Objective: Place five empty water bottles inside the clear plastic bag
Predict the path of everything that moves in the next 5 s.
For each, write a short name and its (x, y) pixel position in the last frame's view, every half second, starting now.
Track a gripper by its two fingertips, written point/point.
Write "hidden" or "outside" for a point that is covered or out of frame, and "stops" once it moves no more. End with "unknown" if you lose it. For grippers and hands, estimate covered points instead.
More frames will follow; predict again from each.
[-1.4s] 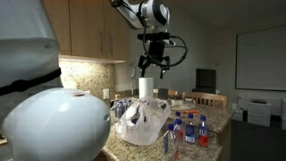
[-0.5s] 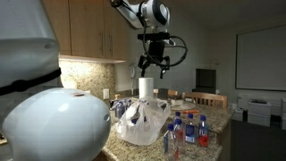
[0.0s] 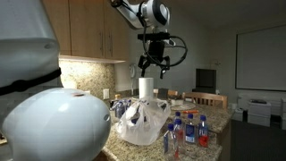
clear water bottle with blue cap: (179, 136) (179, 136) (179, 136) (179, 136) (179, 136) (179, 136) (180, 137) (180, 137) (177, 131) (168, 114) (153, 107)
gripper: (161, 79)/(144, 77) (167, 87)/(151, 85) (182, 99)/(166, 97) (180, 99)/(165, 96) (182, 113)/(168, 107) (186, 121)/(172, 116) (186, 128)/(175, 124) (182, 126)/(177, 124) (180, 124)/(175, 122) (173, 97)/(168, 96) (153, 82)/(149, 81)

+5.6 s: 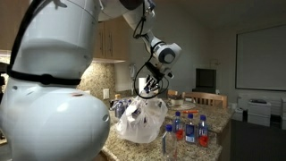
clear water bottle with blue cap: (139, 105) (137, 110) (143, 121) (140, 127) stops
gripper: (147, 93)/(145, 90) (145, 99)/(142, 93) (147, 92)/(143, 83) (163, 79)/(156, 71) (187, 85)/(175, 80) (192, 98)/(180, 93) (192, 106)/(180, 100) (196, 110)/(185, 106) (197, 118)/(187, 114) (191, 122)/(186, 120) (190, 119)/(188, 118)

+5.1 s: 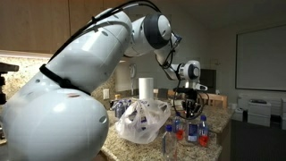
water bottle with blue label: (192, 129) (192, 129) (193, 129) (192, 125) (183, 102) (161, 92) (145, 97) (137, 107) (133, 115) (134, 117) (134, 118)
gripper: (191, 119)/(188, 118) (195, 118)/(187, 115) (193, 119)/(189, 117) (193, 115)/(189, 114) (185, 93)/(181, 92) (163, 79)/(159, 77) (151, 92)/(148, 90) (142, 105)/(140, 102) (143, 106)/(140, 100) (151, 93)/(147, 85) (168, 89)/(162, 81)

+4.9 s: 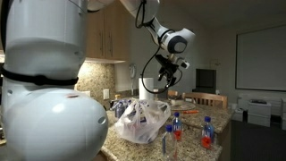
Fiji bottle with red flower: (177, 127) (177, 127) (177, 127) (177, 127) (177, 127) (178, 125) (180, 122) (181, 118) (179, 98) (164, 97) (152, 105)
gripper: (165, 89)/(159, 81) (188, 93)/(179, 87) (194, 106)/(183, 102) (186, 109)/(176, 106) (183, 114)/(173, 111) (180, 119)/(174, 116) (179, 118)/(176, 117) (182, 109)/(178, 108) (182, 89)/(179, 87) (168, 92)/(166, 88) (154, 103)/(153, 100)

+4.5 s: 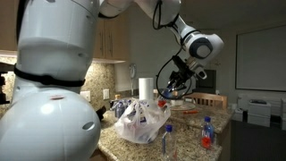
water bottle with blue label: (134, 118) (132, 119) (129, 120) stops
Fiji bottle with red flower: (165, 97) (153, 104) (141, 112) (137, 119) (139, 124) stops
gripper: (170, 92)/(168, 88) (154, 103)/(153, 99) (144, 111)/(144, 108) (144, 112)/(143, 106) (156, 104)/(153, 95) (174, 91)/(168, 84) (196, 92)/(186, 89) (214, 100)/(201, 97) (215, 115)/(202, 110) (211, 120)/(198, 116) (213, 123)/(203, 119)

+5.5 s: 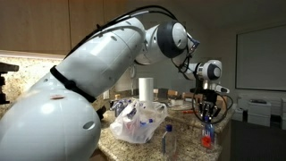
Fiji bottle with red flower: (208, 133) (206, 131) (185, 121) (162, 111) (142, 107) (135, 108) (127, 116) (132, 119) (135, 121) stops
gripper: (209, 124)/(204, 122) (208, 122)/(203, 120) (197, 101)/(193, 98) (169, 97)/(167, 94) (147, 102)/(145, 99) (144, 103)/(143, 99) (136, 114)/(135, 110) (141, 111)/(138, 104) (149, 103)/(144, 94) (166, 105)/(160, 97) (187, 122)/(174, 115)

